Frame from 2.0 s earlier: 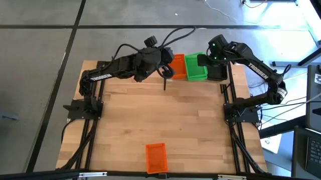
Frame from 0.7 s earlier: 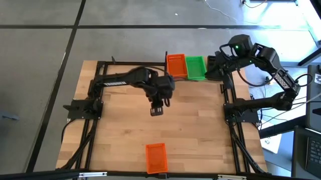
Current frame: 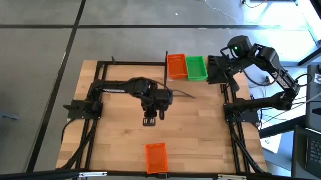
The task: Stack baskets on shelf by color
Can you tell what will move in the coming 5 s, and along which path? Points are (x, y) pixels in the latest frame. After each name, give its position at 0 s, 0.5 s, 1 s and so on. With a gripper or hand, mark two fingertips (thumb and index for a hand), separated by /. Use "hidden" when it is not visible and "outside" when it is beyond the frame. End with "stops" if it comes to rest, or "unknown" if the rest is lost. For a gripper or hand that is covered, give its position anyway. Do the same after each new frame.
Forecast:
orange plastic basket: (156, 158) (156, 158) (156, 158) (156, 158) (156, 158) (156, 158) (157, 152) (158, 143) (160, 116) (167, 74) (172, 61)
robot's left gripper: (154, 114)/(154, 117) (155, 124)/(155, 126) (161, 140)/(162, 143) (160, 144)/(160, 146) (159, 142)/(159, 145) (156, 143)/(156, 145) (153, 144)/(153, 146) (155, 136)/(155, 136) (158, 106)/(158, 106) (164, 60)/(164, 60) (169, 48)/(169, 48)
robot's right gripper: (208, 84)/(207, 82) (213, 89)/(211, 86) (215, 91)/(214, 88) (217, 95)/(215, 93) (216, 95)/(215, 93) (216, 95)/(215, 93) (216, 95)/(215, 93) (216, 95)/(215, 93) (216, 95)/(215, 92) (208, 85)/(207, 83) (201, 83)/(200, 81)

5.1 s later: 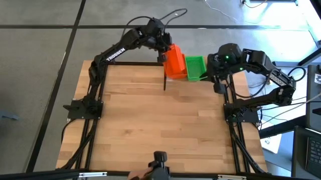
orange plastic basket: (173, 60) (173, 61) (174, 62) (174, 62) (175, 62) (177, 62) (177, 63) (177, 65) stops
human hand: (150, 174)/(152, 168) (152, 173)/(154, 166) (156, 172)/(156, 165) (161, 171)/(157, 165) (163, 169)/(159, 164) (165, 168)/(160, 163) (166, 167)/(161, 163) (166, 167)/(162, 163) (158, 176)/(156, 172) outside outside
robot's left gripper: (171, 49)/(171, 49) (171, 49)/(171, 49) (172, 51)/(172, 51) (173, 50)/(173, 51) (175, 49)/(175, 51) (176, 44)/(176, 45) (176, 46)/(176, 46) (176, 48)/(176, 48) (175, 44)/(175, 44) (167, 55)/(167, 55) (146, 67)/(146, 67)
robot's right gripper: (200, 81)/(200, 79) (200, 79)/(200, 76) (200, 79)/(200, 76) (200, 79)/(200, 77) (200, 78)/(200, 76) (201, 77)/(201, 74) (201, 76)/(201, 74) (201, 74)/(201, 72) (203, 67)/(204, 65) (206, 65)/(206, 64) (226, 66)/(226, 66)

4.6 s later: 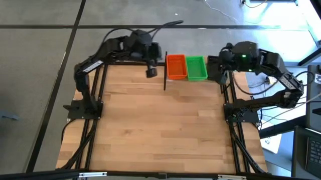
robot's left gripper: (163, 58)/(163, 58) (144, 69)/(144, 69) (130, 67)/(130, 67) (119, 68)/(119, 68) (112, 74)/(112, 74) (105, 78)/(105, 78) (111, 84)/(111, 84) (122, 91)/(122, 91) (126, 97)/(126, 97) stops
robot's right gripper: (208, 64)/(208, 64) (233, 68)/(233, 68) (253, 78)/(253, 78) (255, 83)/(255, 83) (251, 87)/(251, 87) (250, 89)/(250, 89) (240, 88)/(240, 88) (225, 87)/(225, 87) (217, 90)/(217, 90) (209, 92)/(209, 92) (203, 96)/(203, 96)

